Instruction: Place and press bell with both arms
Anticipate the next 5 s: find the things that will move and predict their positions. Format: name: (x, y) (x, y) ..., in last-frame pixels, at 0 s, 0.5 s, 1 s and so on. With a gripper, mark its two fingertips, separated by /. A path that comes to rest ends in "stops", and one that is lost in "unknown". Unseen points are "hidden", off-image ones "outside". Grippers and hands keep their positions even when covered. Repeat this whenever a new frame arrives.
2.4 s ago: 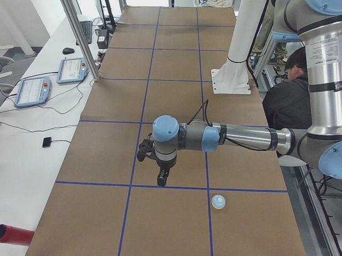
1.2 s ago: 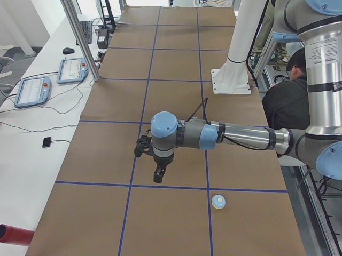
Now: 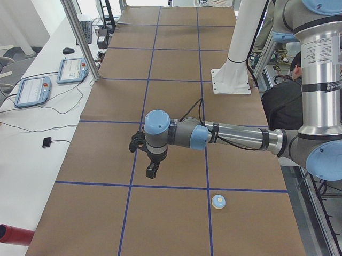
robot's left gripper: (153, 176)/(161, 160) (167, 187)/(173, 170) (194, 202)/(199, 184) (208, 208)/(211, 190) (216, 211)/(219, 193) (216, 210)/(219, 192) (216, 209)/(219, 192) (218, 209)/(220, 191) (219, 210)/(221, 193) (219, 211)/(221, 195) (218, 208)/(220, 195)

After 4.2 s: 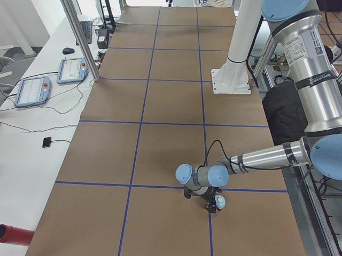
small blue bell: (219, 202) (218, 200) (217, 198) (214, 182) (195, 158) (176, 134) (169, 113) (162, 91) (161, 78) (162, 75) (164, 76)
robot's left gripper: (219, 210)/(221, 193) (219, 211)/(221, 197) (217, 206)/(220, 194) (214, 190)/(216, 178) (195, 166)/(198, 156) (175, 141)/(177, 131) (162, 115)/(164, 107) (161, 97)/(162, 90) (161, 82)/(161, 75) (162, 80)/(162, 74) (165, 81)/(165, 75)

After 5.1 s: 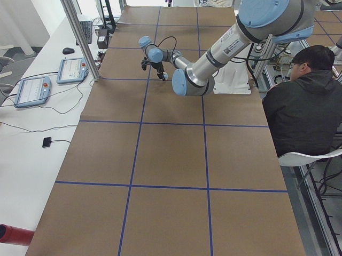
robot's left gripper: (165, 81)/(165, 75) (165, 82)/(165, 76) (165, 81)/(165, 73) (155, 77)/(156, 68) (143, 79)/(145, 69) (137, 106)/(143, 95) (139, 148)/(148, 136) (152, 176)/(160, 159) (165, 184)/(169, 164) stops
robot's right gripper: (171, 11)/(168, 7) (171, 11)/(168, 7) (171, 11)/(168, 7) (169, 11)/(166, 7) (163, 16)/(162, 12) (159, 24)/(158, 20) (156, 33)/(156, 29) (154, 50)/(156, 44) (156, 66)/(158, 59) (159, 76)/(160, 72) (163, 77)/(163, 77)

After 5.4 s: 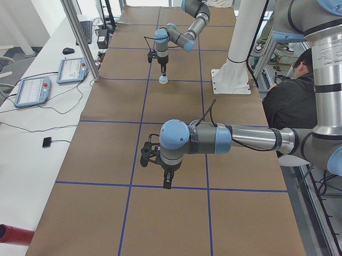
robot's right gripper: (164, 78)/(164, 78) (165, 78)/(165, 78) (165, 78)/(165, 78) (165, 78)/(165, 78) (158, 71)/(158, 70) (149, 53)/(151, 48) (148, 29)/(148, 25) (156, 12)/(155, 9) (167, 6)/(166, 2) (169, 5)/(169, 1) (169, 5)/(169, 1)

